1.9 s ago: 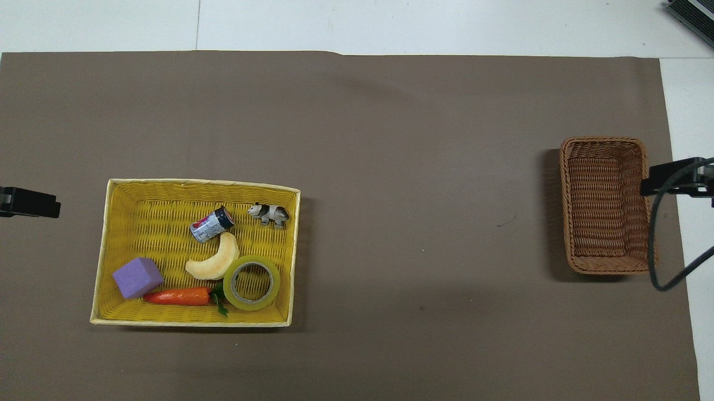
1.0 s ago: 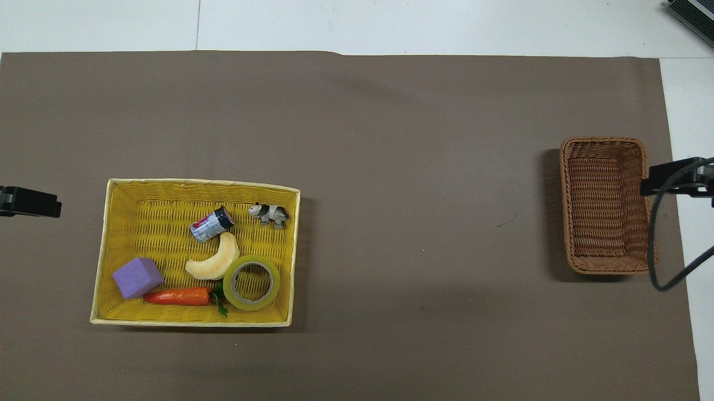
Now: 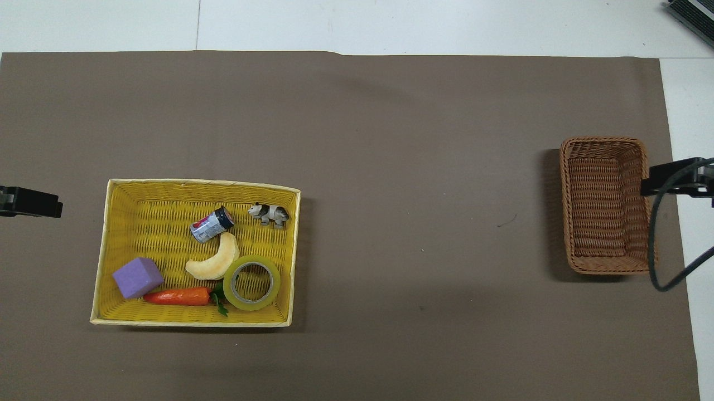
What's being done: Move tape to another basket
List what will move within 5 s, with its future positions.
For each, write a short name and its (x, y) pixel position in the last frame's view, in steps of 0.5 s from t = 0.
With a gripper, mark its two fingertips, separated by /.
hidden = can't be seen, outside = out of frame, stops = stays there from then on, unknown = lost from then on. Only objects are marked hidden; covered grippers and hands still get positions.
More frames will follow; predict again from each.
yellow tape roll: (252, 283) (252, 283) (252, 283) (252, 283) (252, 283) (252, 283) (252, 280) (246, 265) (241, 240) (266, 231) (348, 233)
robot's left gripper: (56, 209)/outside (58, 209)/outside (82, 208)/(18, 208) (165, 212)/(109, 216) (201, 233)/(152, 235) (235, 253)/(190, 253) (242, 274)/(214, 274) (232, 269)/(222, 269) (220, 236)/(210, 237) (266, 232)/(256, 234) (345, 242)/(334, 246)
robot's right gripper: outside/(648, 190) outside/(648, 190) outside/(648, 190) (712, 199)/(645, 194) (713, 196)/(647, 193) (698, 195)/(634, 194) (697, 196)/(633, 195) (697, 197)/(632, 195) (673, 199)/(614, 197) (593, 202)/(543, 204) (510, 204)/(464, 208)

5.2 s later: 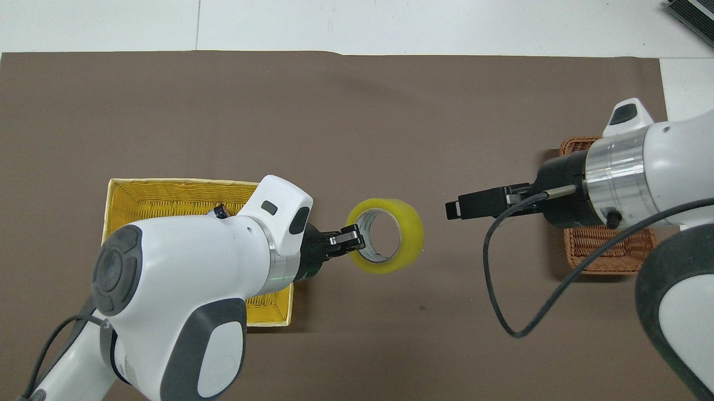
yellow tape roll: (384, 235) (413, 233) (450, 227) (462, 229) (475, 224) (519, 212) (599, 189) (608, 187) (610, 192) stops
robot's left gripper: (362, 239)/(352, 243) (402, 239)/(392, 243) (425, 233)/(414, 238) (433, 232)/(419, 238) (421, 191)/(377, 222) (300, 170)/(258, 203) (208, 192)/(155, 201) (138, 198)/(79, 199) (94, 200)/(34, 206) (81, 189)/(20, 195) (75, 184)/(13, 190)
robot's right gripper: (494, 209)/(449, 213) (482, 216)/(440, 221) (476, 215)/(440, 221) (459, 225)/(457, 225) (467, 224)/(467, 224) (518, 207)/(518, 207) (612, 192)/(612, 192) (612, 188)/(612, 188) (606, 196)/(606, 196) (603, 199)/(603, 199) (609, 199)/(598, 196)

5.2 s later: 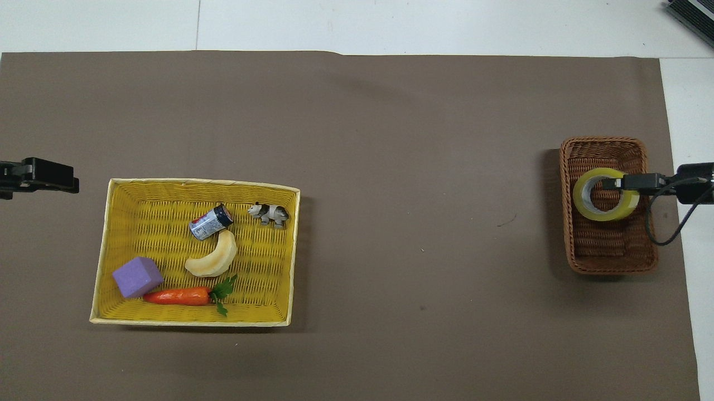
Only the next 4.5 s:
robot's right gripper: (617, 193)/(602, 189) (644, 161)/(623, 157) (662, 119)/(621, 121) (642, 147)/(590, 141) (683, 193)/(622, 183) (684, 200)/(623, 193) (702, 194)/(637, 189) stops

